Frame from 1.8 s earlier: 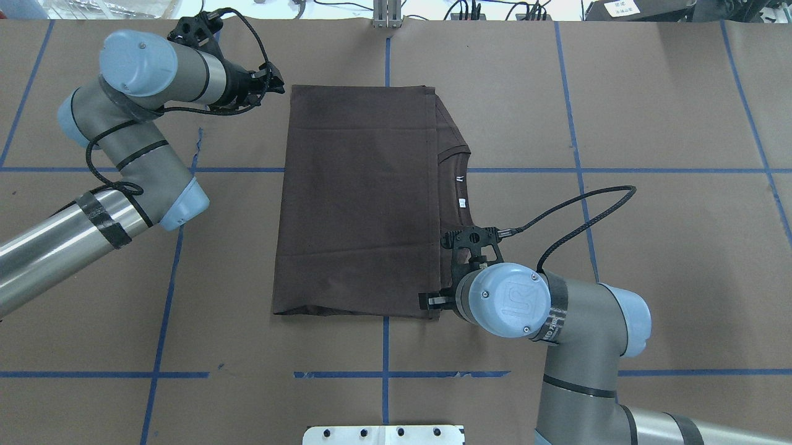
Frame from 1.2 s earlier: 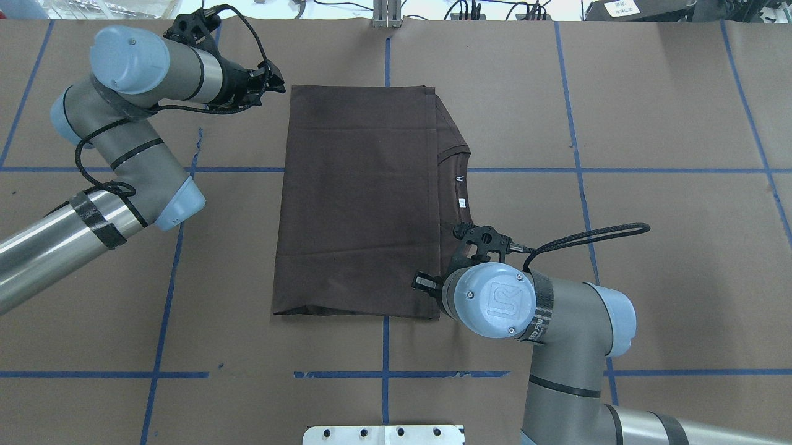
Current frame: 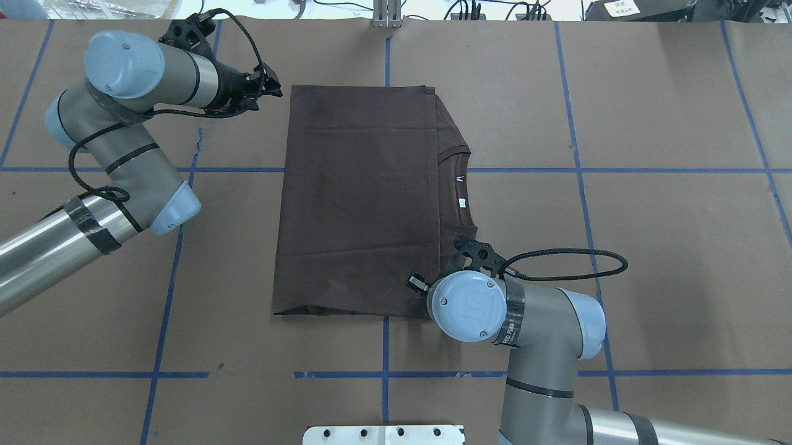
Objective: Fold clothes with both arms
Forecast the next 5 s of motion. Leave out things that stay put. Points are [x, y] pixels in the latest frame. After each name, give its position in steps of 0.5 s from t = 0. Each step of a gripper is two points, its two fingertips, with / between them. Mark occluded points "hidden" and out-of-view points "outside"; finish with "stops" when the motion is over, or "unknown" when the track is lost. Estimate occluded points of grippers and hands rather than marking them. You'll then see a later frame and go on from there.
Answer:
dark brown T-shirt: [369, 201] [369, 203] [369, 205] [371, 208] [375, 213] [377, 216] [377, 216] [377, 216] [383, 227] [385, 239] [387, 214]
robot's left gripper: [258, 106]/[280, 93] [257, 107]/[278, 94] [259, 105]/[281, 92] [273, 143]/[293, 126] [265, 251]/[285, 234] [276, 316]/[296, 298] [279, 327]/[298, 312] [290, 326]/[293, 324] [299, 325]/[300, 325] [303, 299]/[304, 298] [304, 206]/[305, 205]
robot's right gripper: [428, 294]/[450, 308] [438, 304]/[438, 305] [433, 306]/[434, 307] [446, 309]/[447, 310] [450, 312]/[451, 312] [449, 312]/[450, 313] [448, 312]/[449, 313] [448, 311]/[449, 312] [453, 313]/[454, 314] [463, 287]/[464, 288] [448, 200]/[449, 201]

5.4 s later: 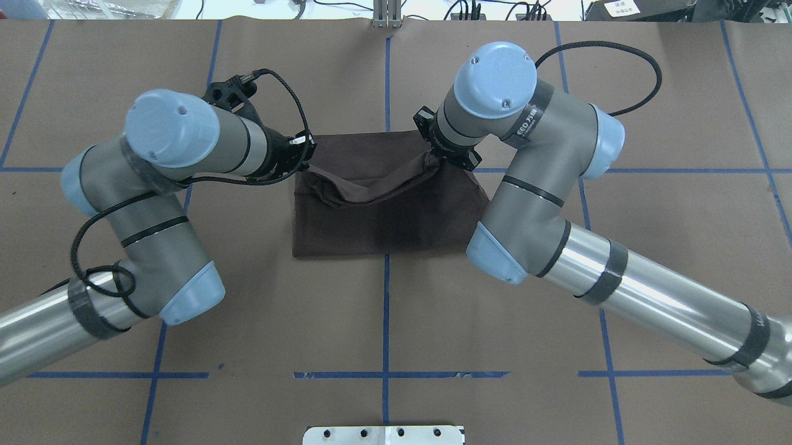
robot's left gripper: [303, 165]/[305, 164] [261, 96]/[282, 88] [245, 103]/[284, 85] [293, 180]/[328, 167] [312, 222]/[315, 222] [319, 218]/[320, 218] [327, 163]/[327, 163] [302, 89]/[302, 89] [311, 116]/[311, 115] [336, 177]/[336, 177] [337, 197]/[337, 197]
robot's right gripper: [436, 154]/[437, 155] [434, 90]/[453, 104] [442, 60]/[476, 87] [450, 66]/[486, 94] [452, 67]/[487, 95] [456, 70]/[491, 98] [465, 77]/[500, 104] stops

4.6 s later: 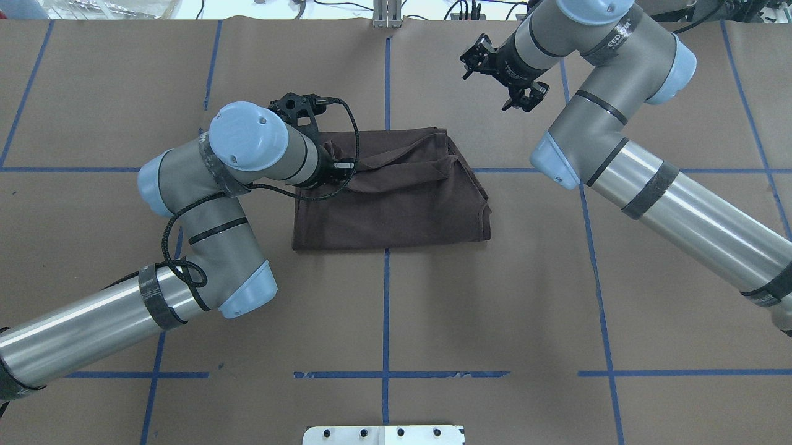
robot's left gripper: [337, 180]/[337, 180] [336, 198]/[336, 198] [340, 183]/[341, 183] [319, 108]/[319, 107] [294, 73]/[295, 73] [244, 42]/[244, 42] [230, 36]/[230, 36] stops
robot's right gripper: [468, 78]/[503, 106] [468, 78]/[503, 106] [470, 76]/[506, 105] [472, 78]/[508, 107] [451, 89]/[487, 118] [385, 174]/[407, 188] [364, 216]/[364, 216] [361, 199]/[361, 199] [364, 185]/[364, 185] [368, 138]/[368, 138] [363, 82]/[363, 82]

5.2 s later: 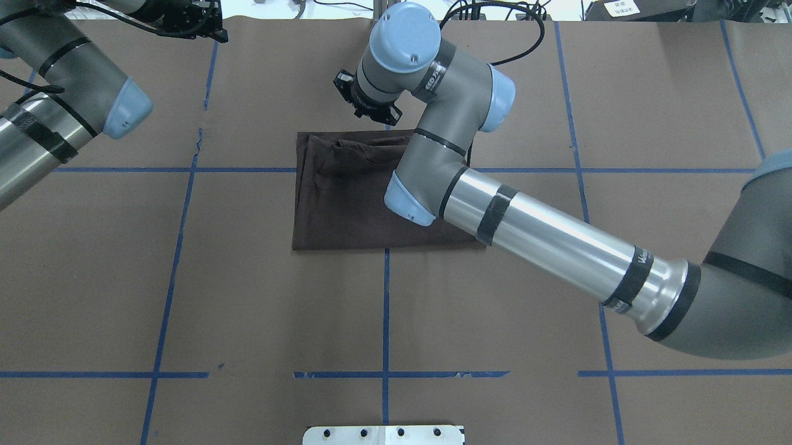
dark brown T-shirt: [389, 190] [389, 190] [389, 186] [395, 166] [397, 158] stops
robot's left gripper: [226, 39]/[226, 39] [226, 39]/[226, 39] [227, 37]/[227, 37] [225, 39]/[225, 39] [220, 44]/[220, 44] [175, 61]/[175, 61] [31, 46]/[31, 46] outside outside outside outside
robot's right gripper: [360, 112]/[360, 112] [360, 170]/[360, 170] [368, 161]/[368, 161] [392, 108]/[392, 108] [430, 70]/[430, 70] [542, 59]/[542, 59] [708, 39]/[714, 40] [785, 58]/outside outside outside outside

